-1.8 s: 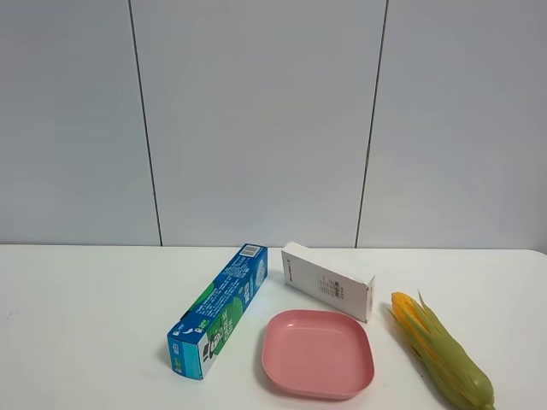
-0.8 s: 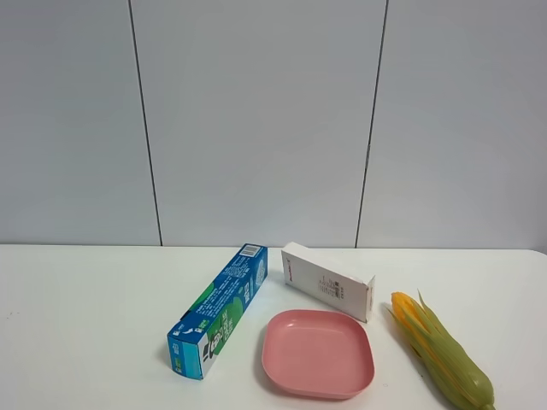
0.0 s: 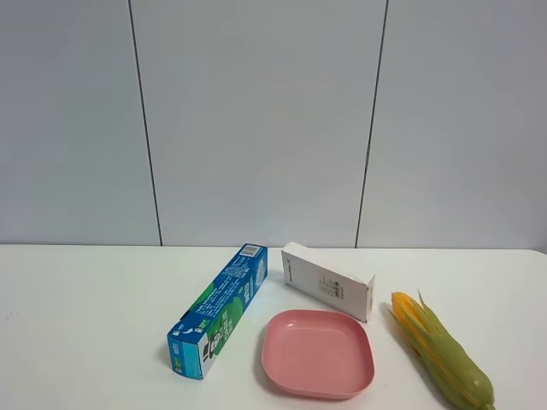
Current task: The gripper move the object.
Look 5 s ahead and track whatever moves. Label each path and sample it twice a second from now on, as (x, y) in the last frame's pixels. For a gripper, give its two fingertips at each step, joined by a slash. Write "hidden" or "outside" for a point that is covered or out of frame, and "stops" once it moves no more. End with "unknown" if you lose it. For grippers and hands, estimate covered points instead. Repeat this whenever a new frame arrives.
black gripper: outside outside (45, 114)/(46, 109) (172, 138)/(173, 134) (273, 158)/(271, 121) (316, 193)/(316, 105) (310, 241)/(327, 160) (324, 278)/(343, 207) (327, 281)/(344, 220) (324, 285)/(342, 230) (323, 291)/(340, 240)

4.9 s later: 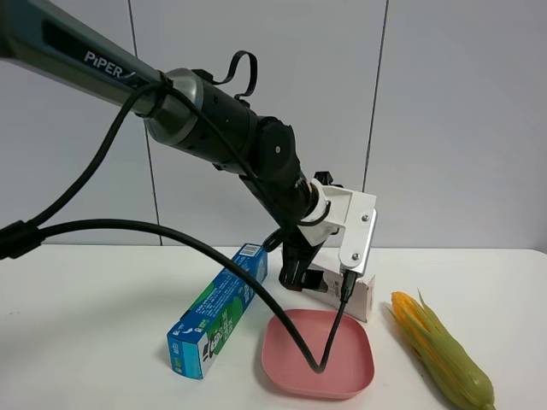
white cardboard box: (328, 281) (328, 281) (328, 281) (328, 279) (328, 261) (325, 225) (287, 156) (151, 182) (128, 213) (139, 226) (150, 241)
black gripper: (323, 288)/(340, 236) (323, 303)/(340, 253) (325, 302)/(340, 256) (327, 285)/(335, 263) (328, 259)/(332, 247) (324, 221)/(326, 210) (285, 157)/(274, 148) (160, 166)/(144, 159) (139, 192)/(121, 186) (149, 206)/(130, 200) (159, 222)/(141, 217)

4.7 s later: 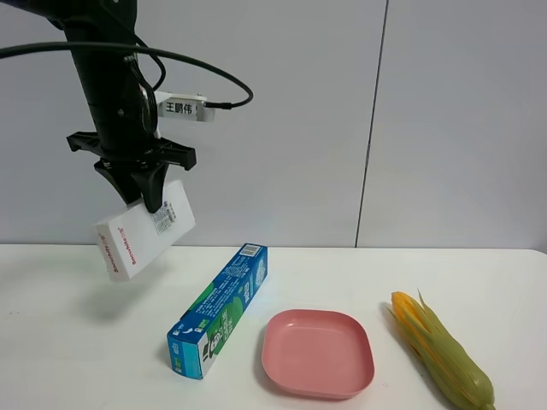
white cardboard box: (145, 231) (154, 249) (162, 266) (168, 283) (168, 287) stops
black gripper: (154, 212)/(136, 207) (163, 231)/(145, 226) (172, 249)/(155, 245) (175, 265)/(158, 261) (178, 269)/(161, 265) (187, 259)/(153, 252) (162, 202)/(120, 191) (88, 147)/(40, 135) outside outside outside

